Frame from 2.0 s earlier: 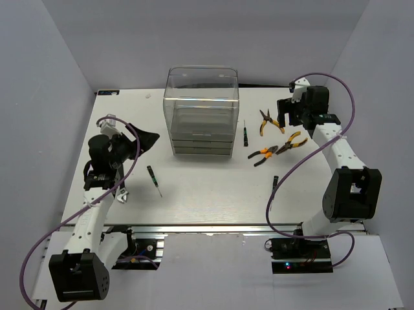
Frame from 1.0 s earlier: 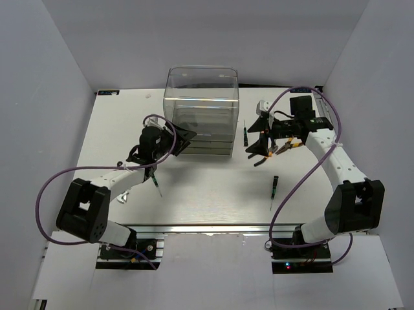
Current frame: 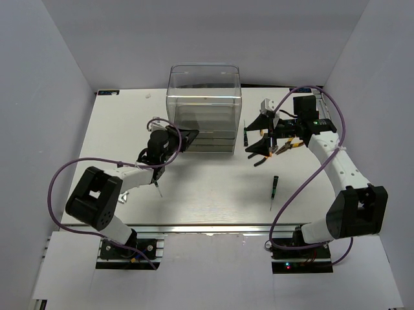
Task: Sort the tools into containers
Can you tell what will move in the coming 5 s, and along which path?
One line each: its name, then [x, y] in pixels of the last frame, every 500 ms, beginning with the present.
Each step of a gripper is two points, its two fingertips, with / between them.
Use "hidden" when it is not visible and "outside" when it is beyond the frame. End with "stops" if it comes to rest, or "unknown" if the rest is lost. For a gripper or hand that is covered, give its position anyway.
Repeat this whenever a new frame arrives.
black and green screwdriver: [154, 180] [154, 180] [154, 180] [154, 180] [154, 180] [154, 180] [155, 178] [156, 175] [158, 171] [169, 160] [184, 143]
robot's left gripper: [197, 131]/[197, 131] [188, 129]/[188, 129] [190, 130]/[190, 129] [191, 129]/[191, 129] [182, 136]/[187, 131] [166, 164]/[171, 160] [152, 181]/[162, 174] [152, 176]/[159, 171] [155, 174]/[156, 173] [171, 160]/[172, 159] [186, 143]/[186, 142]
robot's right gripper: [244, 149]/[245, 130] [238, 149]/[239, 130] [227, 136]/[230, 125] [221, 122]/[222, 121] [220, 119]/[220, 119] [221, 110]/[221, 110] [223, 109]/[223, 109] stops

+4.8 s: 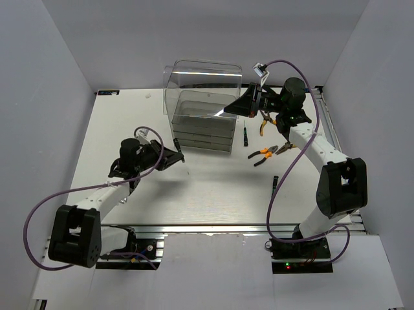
black and green screwdriver: [180, 154] [187, 132] [190, 115] [191, 114] [197, 114] [201, 108] stops
robot's left gripper: [182, 156]/[182, 155] [189, 132]/[190, 131] [192, 115]/[192, 114] [191, 114]/[191, 111] [192, 116]/[192, 110] [192, 116]/[192, 113] [197, 108]/[197, 105] [198, 102]/[198, 100] stops
robot's right gripper: [224, 108]/[224, 108] [224, 109]/[224, 109] [224, 109]/[224, 109] [224, 110]/[224, 110] [225, 109]/[225, 109] [225, 109]/[225, 109] [226, 108]/[227, 105] [243, 121]/[246, 110] [257, 156]/[265, 148] [270, 181]/[280, 177] [272, 182]/[277, 180]

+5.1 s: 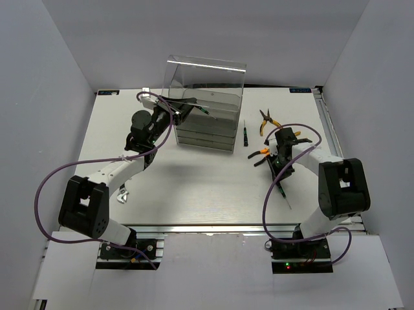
black and green screwdriver: [282, 192] [271, 188] hidden hidden hidden [201, 109] [202, 108] [202, 109] [201, 113] [200, 116] [199, 120]
robot's left gripper: [195, 101]/[195, 98] [195, 101]/[195, 98] [195, 100]/[195, 98] [194, 93]/[193, 91] [193, 92]/[193, 89] [193, 91]/[192, 89] [193, 87]/[193, 84] stops
robot's right gripper: [274, 181]/[277, 180] [257, 180]/[259, 178] [227, 171]/[225, 168] [205, 140]/[203, 137] [204, 122]/[203, 118] [208, 120]/[208, 113] [212, 142]/[209, 128] [236, 167]/[234, 156] [247, 150]/[252, 146] [244, 131]/[253, 130] [240, 138]/[246, 137]

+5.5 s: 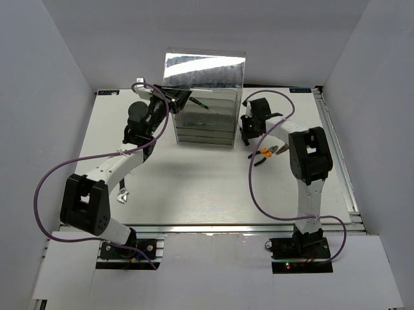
black and green screwdriver: [244, 136] [256, 126] [254, 137] hidden hidden hidden [213, 116] [211, 119] stops
robot's left gripper: [192, 87]/[192, 84] [192, 87]/[192, 84] [192, 87]/[192, 84] [192, 86]/[191, 83] [191, 82]/[191, 80] [191, 82]/[190, 79] [190, 83]/[190, 80] [189, 96]/[188, 93] [189, 97]/[189, 94] [188, 113]/[189, 109] [180, 136]/[180, 132]
robot's right gripper: [244, 138]/[246, 138] [254, 129]/[256, 129] [260, 139]/[260, 137] [222, 155]/[222, 152] [211, 117]/[211, 115] [212, 118]/[215, 107] [211, 147]/[207, 131] [215, 157]/[213, 139] [214, 126]/[219, 107] [214, 126]/[220, 106] [220, 169]/[216, 148]

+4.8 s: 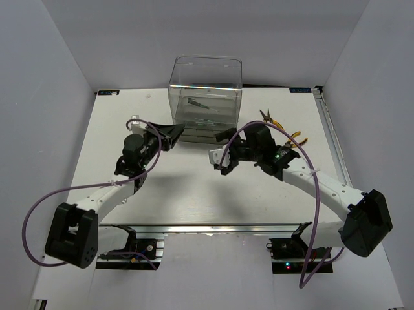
robot's left gripper: [183, 128]/[183, 125] [184, 141]/[185, 138] [197, 134]/[198, 130] [201, 130]/[201, 128] [201, 130]/[201, 130] [194, 150]/[194, 149] [193, 154]/[196, 146] [186, 150]/[191, 144] [155, 164]/[165, 156] [148, 172]/[158, 162] [144, 174]/[155, 163]
robot's right gripper: [217, 156]/[214, 136] [230, 155]/[231, 141] [244, 147]/[245, 138] [247, 143]/[249, 135] [248, 143]/[250, 135] [252, 141]/[255, 134] [259, 131]/[270, 125] [266, 126]/[277, 121] [267, 126]/[278, 119] [274, 124]/[283, 118] [275, 124]/[279, 121]

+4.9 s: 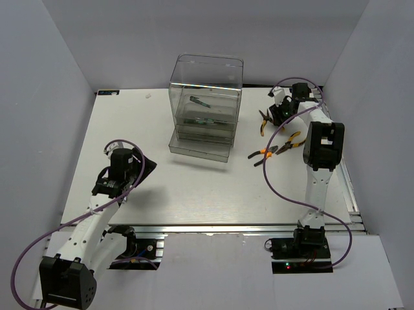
yellow-handled long-nose pliers: [270, 123] [272, 123] [278, 122] [265, 126] [239, 133] [214, 140] [212, 147] stops
robot's left gripper: [144, 173]/[155, 163] [144, 173]/[154, 163] [141, 171]/[151, 160] [140, 170]/[150, 159] [138, 170]/[148, 158] [138, 171]/[148, 160] [138, 172]/[149, 160] [141, 170]/[151, 159] [145, 170]/[155, 159] stops
robot's right gripper: [274, 124]/[280, 120] [276, 123]/[277, 123] [290, 117]/[291, 116] [255, 134]/[255, 132] [219, 139]/[219, 137] [215, 129]/[215, 128] [215, 137]/[214, 131] [256, 141]/[255, 132] [259, 149]/[260, 141] [258, 156]/[258, 149] [258, 151]/[258, 151]

